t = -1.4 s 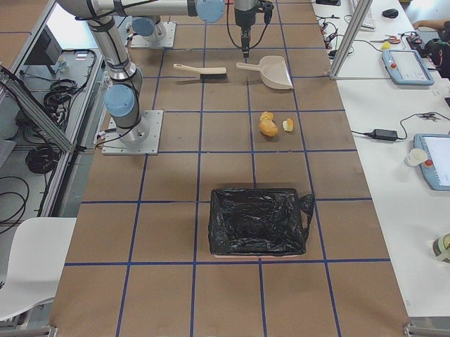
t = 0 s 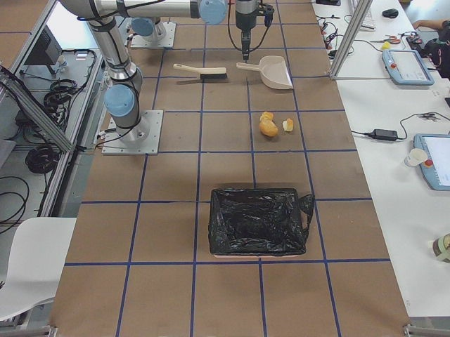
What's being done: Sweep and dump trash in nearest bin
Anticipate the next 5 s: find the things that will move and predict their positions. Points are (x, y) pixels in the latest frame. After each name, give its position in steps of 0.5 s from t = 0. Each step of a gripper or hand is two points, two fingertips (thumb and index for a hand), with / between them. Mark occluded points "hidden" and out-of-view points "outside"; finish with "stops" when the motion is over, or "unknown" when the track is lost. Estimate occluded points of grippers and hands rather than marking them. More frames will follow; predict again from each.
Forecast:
robot's left gripper: outside outside/(225, 6) (211, 22)/(209, 31) (198, 37)/(194, 47) (190, 45)/(186, 55) (186, 56)/(183, 66) (186, 64)/(185, 75) (182, 65)/(182, 75) (180, 63)/(179, 74) (180, 65)/(179, 74) (181, 67)/(180, 71)

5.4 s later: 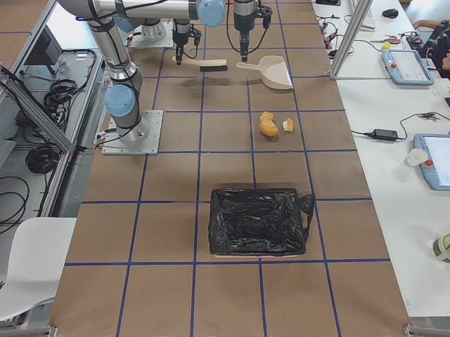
beige hand brush with black bristles: (203, 64) (197, 57) hidden hidden hidden hidden hidden (233, 10) (233, 12) (234, 13) (230, 12)
robot's left gripper: (179, 61)/(178, 64) (172, 52)/(172, 55) (173, 43)/(173, 47) (190, 26)/(190, 29) (202, 10)/(202, 12) (204, 3)/(205, 5) stops
robot's right gripper: (245, 46)/(244, 60) (245, 46)/(244, 60) (245, 46)/(244, 60) (246, 40)/(247, 55) (244, 49)/(246, 63) (244, 62)/(246, 73) (246, 59)/(248, 70) (246, 59)/(248, 71) (246, 62)/(247, 72) (246, 66)/(247, 70) (249, 64)/(250, 69)

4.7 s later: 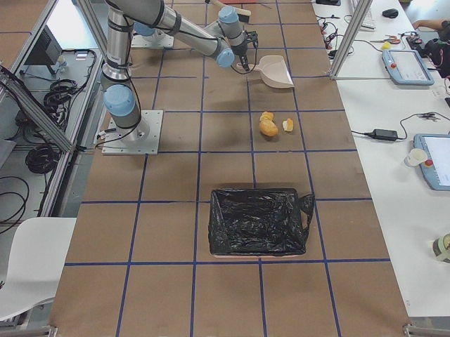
beige hand brush with black bristles: (234, 13) (227, 11) (222, 9) hidden hidden hidden hidden (256, 117) (255, 121) (255, 125) (252, 113)
beige dustpan: (272, 72) (277, 74) (280, 85) (282, 114) (283, 137) (283, 144) (283, 151) (282, 155) (282, 155) (281, 155) (282, 149)
robot's left gripper: (206, 1)/(206, 4) (206, 2)/(206, 4) (217, 15)/(217, 17) (227, 39)/(227, 42) (240, 64)/(240, 67) (246, 85)/(245, 88) (241, 104)/(241, 107) (234, 116)/(234, 119) (233, 118)/(231, 122) (232, 118)/(229, 121) (231, 114)/(228, 117)
robot's right gripper: (247, 66)/(248, 70) (252, 64)/(253, 69) (256, 78)/(259, 83) (256, 112)/(262, 117) (268, 150)/(276, 153) (276, 171)/(284, 172) (284, 177)/(292, 176) (284, 175)/(291, 175) (281, 175)/(289, 175) stops

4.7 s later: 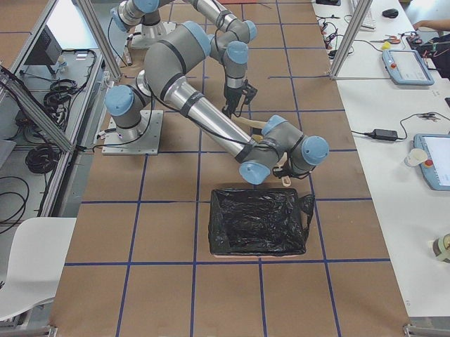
beige hand brush with black bristles: (255, 126) (251, 103) (247, 79) (242, 58) (226, 59) (211, 60) (207, 63) (205, 67) (202, 68) (200, 69) (198, 70)
beige dustpan: (281, 154) (283, 146) (285, 137) (285, 133) (271, 162) (257, 190) (249, 211) (244, 228) (241, 230) (239, 232) (242, 225)
oval orange bread roll: hidden hidden hidden (273, 131) (258, 165) (244, 199) (240, 220) (239, 235) hidden hidden hidden
small orange bread chunk: hidden hidden hidden (264, 119) (250, 149) (237, 178) (230, 196) (225, 208) (229, 207) (232, 206) hidden
pale yellow bread chunk: hidden hidden hidden (300, 124) (284, 166) (267, 208) (262, 226) (259, 237) (264, 233) (268, 229) hidden
robot's left gripper: (231, 117)/(229, 120) (233, 108)/(230, 111) (236, 67)/(235, 70) (215, 52)/(215, 56) (198, 52)/(199, 55) (185, 54)/(185, 57) (183, 57)/(182, 60) (181, 61)/(180, 64) (178, 62)/(178, 65) stops
robot's right gripper: (280, 176)/(287, 175) (280, 175)/(287, 175) (281, 169)/(288, 170) (277, 159)/(285, 161) (249, 188)/(257, 194) (217, 225)/(225, 232) (208, 248)/(216, 255) (213, 253)/(222, 260) (216, 252)/(225, 258) (224, 246)/(234, 252) (227, 242)/(237, 247)

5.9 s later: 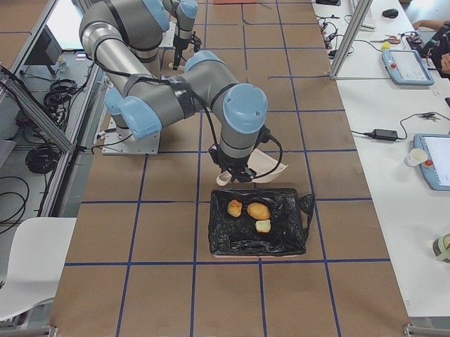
beige dustpan: (257, 165) (265, 136) (272, 107) (279, 88) (276, 78) (272, 71) (269, 70) (270, 71) stops
human hand: (418, 27)/(413, 27) (418, 27)/(413, 27) (418, 27)/(413, 27) outside outside outside outside (425, 21)/(418, 21) (419, 26)/(414, 26) stops
robot's left gripper: (175, 61)/(174, 69) (178, 57)/(177, 67) (194, 41)/(192, 51) (217, 13)/(215, 23) outside outside outside outside outside stops
robot's right gripper: (225, 171)/(233, 177) (227, 134)/(232, 141) (238, 109)/(241, 116) (250, 81)/(252, 88) (247, 66)/(248, 72) (248, 61)/(249, 65) stops

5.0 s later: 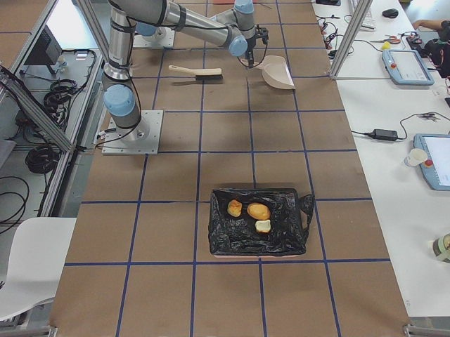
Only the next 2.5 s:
robot's right gripper: (250, 63)/(251, 67) (249, 59)/(251, 69) (254, 48)/(256, 60) (249, 40)/(249, 54) (240, 37)/(240, 52) (240, 41)/(240, 55)

